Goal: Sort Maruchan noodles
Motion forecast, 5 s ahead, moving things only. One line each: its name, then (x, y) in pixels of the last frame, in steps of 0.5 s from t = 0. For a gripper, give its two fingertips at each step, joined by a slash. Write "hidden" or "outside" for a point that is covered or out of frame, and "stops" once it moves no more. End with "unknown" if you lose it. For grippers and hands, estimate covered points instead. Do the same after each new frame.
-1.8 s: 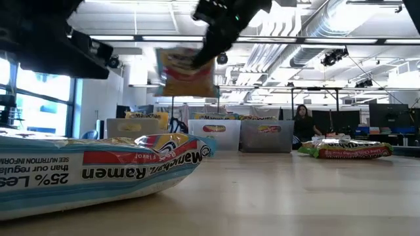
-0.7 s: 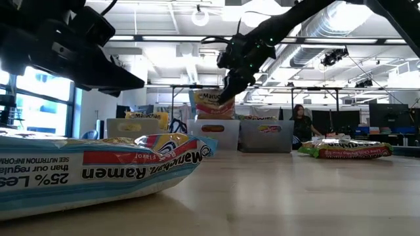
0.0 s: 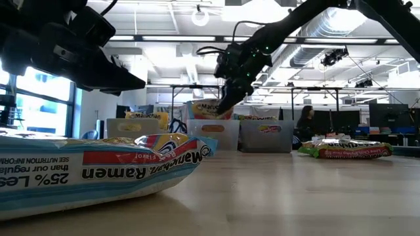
blue and red ramen packet: (211, 119) (213, 129) stops
yellow creamy chicken ramen packet: (13, 146) (13, 146) (13, 146) (13, 146) (13, 146) (13, 146) (13, 146) (13, 146) (13, 146) (14, 144) (20, 123)
robot's left gripper: (145, 85)/(145, 85) (145, 85)/(145, 85) (145, 85)/(145, 85) (145, 85)/(145, 85) (155, 94)/(155, 94) (143, 96)/(143, 96) (39, 103)/(24, 98) outside outside outside (22, 104)/(22, 104)
robot's right gripper: (218, 113)/(217, 113) (217, 122)/(216, 122) (223, 124)/(222, 123) (228, 101)/(228, 99) (226, 111)/(226, 111) (222, 104)/(222, 104) (219, 96)/(219, 96) (238, 86)/(238, 86) (238, 78)/(238, 78) (239, 80)/(239, 80) (236, 91)/(236, 91)

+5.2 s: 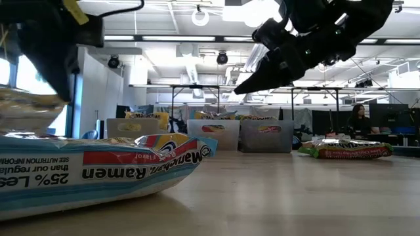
yellow creamy chicken ramen packet: (23, 113) (96, 114) (120, 116) (122, 116) (122, 117) (121, 118) (110, 106) (128, 106) (130, 108) stops
robot's left gripper: (68, 100)/(68, 100) (125, 84)/(125, 84) (136, 84)/(136, 84) (136, 84)/(136, 84) (137, 83)/(137, 83) (138, 83)/(138, 83) (136, 66)/(136, 66) (125, 64)/(120, 60) (137, 78)/(126, 74) (150, 85)/(138, 87) (143, 104)/(133, 108)
robot's right gripper: (235, 92)/(235, 92) (207, 95)/(208, 103) (145, 92)/(166, 104) (115, 89)/(141, 106) (118, 96)/(142, 113) (107, 110)/(128, 124) (112, 112)/(119, 114) (154, 108)/(157, 107) (153, 108)/(156, 107) stops

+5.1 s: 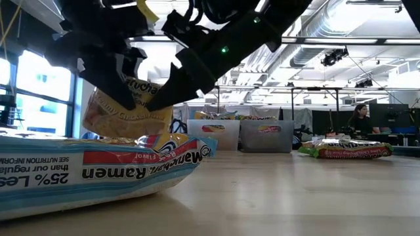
yellow creamy chicken ramen packet: (128, 111) (127, 101) (130, 93) (143, 97) (146, 112) (144, 112) (142, 112) (140, 112) (138, 112) (136, 112) (135, 116)
translucent plastic bin: hidden hidden (133, 135) (133, 135) (132, 135) (131, 132) (129, 129) (127, 129) (125, 132) (123, 134) (123, 135)
robot's left gripper: (140, 105)/(132, 108) (131, 95)/(126, 96) (137, 83)/(134, 84) (145, 90)/(143, 91) (149, 108)/(148, 109) (145, 114)/(144, 115) (142, 114)/(141, 115) (140, 103)/(140, 104) (139, 108)/(138, 110) (138, 105)/(137, 106) (136, 109)/(135, 110)
robot's right gripper: (151, 105)/(153, 104) (160, 93)/(164, 89) (229, 91)/(228, 90) (242, 115)/(241, 115) stops

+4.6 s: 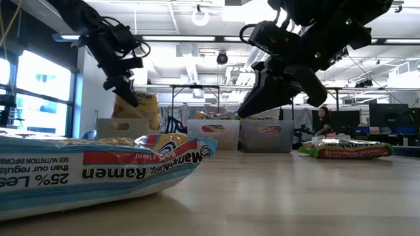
yellow creamy chicken ramen packet: (135, 112) (135, 117) (134, 121) (133, 126) (130, 129) stops
robot's left gripper: (137, 103)/(136, 104) (137, 110)/(136, 111) (137, 119)/(135, 121) (134, 118)/(133, 121) (127, 118)/(125, 122) (129, 102)/(128, 106) (169, 77)/(169, 77) (169, 85)/(169, 85) (160, 127)/(160, 127) (195, 101)/(195, 101) (202, 86)/(202, 86)
robot's right gripper: (239, 114)/(239, 114) (239, 114)/(239, 114) (239, 114)/(239, 114) (239, 114)/(239, 114) (239, 114)/(239, 114) (236, 110)/(236, 110) (293, 102)/(293, 102) (308, 128)/(308, 128) (271, 103)/(271, 104) (337, 114)/(338, 110) (360, 139)/(361, 138)

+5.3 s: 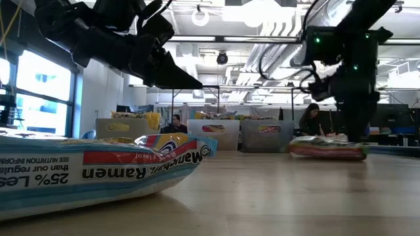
green lime chili shrimp ramen packet: (326, 148) (323, 150) (292, 150) (289, 150) (291, 150) (292, 149) (293, 143) (290, 142) (276, 140) (270, 142) (267, 140)
robot's left gripper: (202, 86)/(202, 86) (200, 88)/(200, 88) (226, 124)/(226, 124) (247, 147)/(248, 147) (252, 147)/(261, 149) (260, 158)/(264, 160) (263, 145)/(263, 145) (257, 144)/(257, 144) (239, 142)/(239, 142) (241, 133)/(241, 133) (241, 132)/(241, 132)
robot's right gripper: (353, 143)/(353, 143) (340, 134)/(340, 134) (334, 137)/(334, 137) (314, 137)/(314, 137) (307, 134)/(307, 134) (302, 131)/(302, 131) (297, 121)/(296, 122) (283, 92)/(276, 97) (279, 93)/(271, 100) (258, 106)/(255, 118) (248, 136)/(241, 149)

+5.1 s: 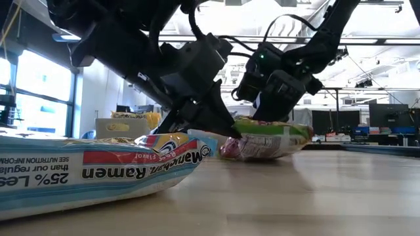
green lime chili shrimp ramen packet: (266, 140) (269, 143) (272, 147) (274, 149) (274, 149) (273, 149) (271, 147) (273, 136) (277, 127) stops
robot's left gripper: (239, 133)/(239, 133) (224, 128)/(223, 132) (216, 155)/(216, 155) (223, 137)/(224, 134) (230, 130)/(235, 127) (245, 140)/(252, 141) (234, 150)/(234, 150) (240, 119)/(240, 119) (248, 100)/(248, 100) stops
robot's right gripper: (247, 137)/(241, 148) (248, 140)/(248, 141) (282, 128)/(282, 128) (319, 141)/(319, 141) (306, 128)/(306, 128) (303, 125)/(303, 125) (298, 121)/(298, 121) (284, 96)/(280, 98) (276, 74)/(270, 88) (273, 100)/(268, 112) (273, 117)/(265, 129)

